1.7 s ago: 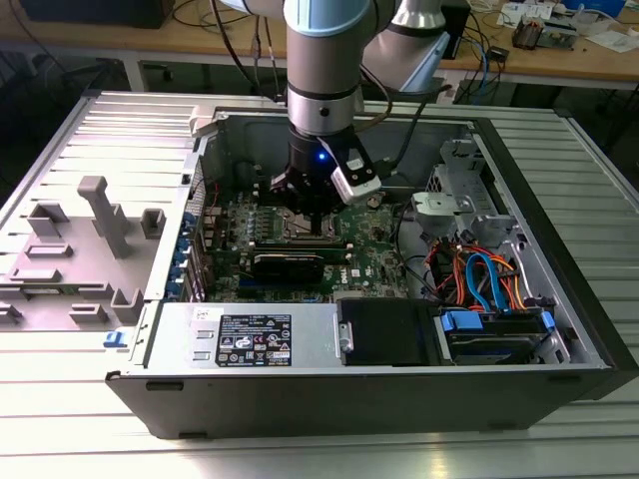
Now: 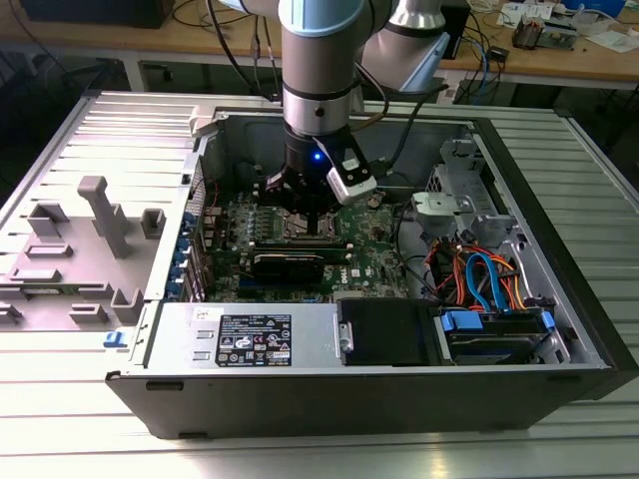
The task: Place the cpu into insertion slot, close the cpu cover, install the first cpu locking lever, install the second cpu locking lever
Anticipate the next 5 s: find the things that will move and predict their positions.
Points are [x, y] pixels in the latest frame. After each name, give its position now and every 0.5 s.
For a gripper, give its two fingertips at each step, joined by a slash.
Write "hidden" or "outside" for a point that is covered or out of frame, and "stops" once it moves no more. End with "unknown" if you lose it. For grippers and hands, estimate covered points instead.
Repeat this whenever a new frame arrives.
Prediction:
metal CPU locking lever: [323, 233] [321, 233] [319, 233] [317, 234] [315, 235] stops
gripper: [312, 229]/[312, 229] [311, 229]/[311, 229] [305, 230]/[305, 230] [298, 231]/[298, 231] [296, 235]/[295, 235] [295, 236]/[295, 236] [295, 236]/[295, 236] [293, 237]/[292, 237] [290, 236]/[290, 236] [286, 238]/[286, 238] [284, 239]/[284, 239]

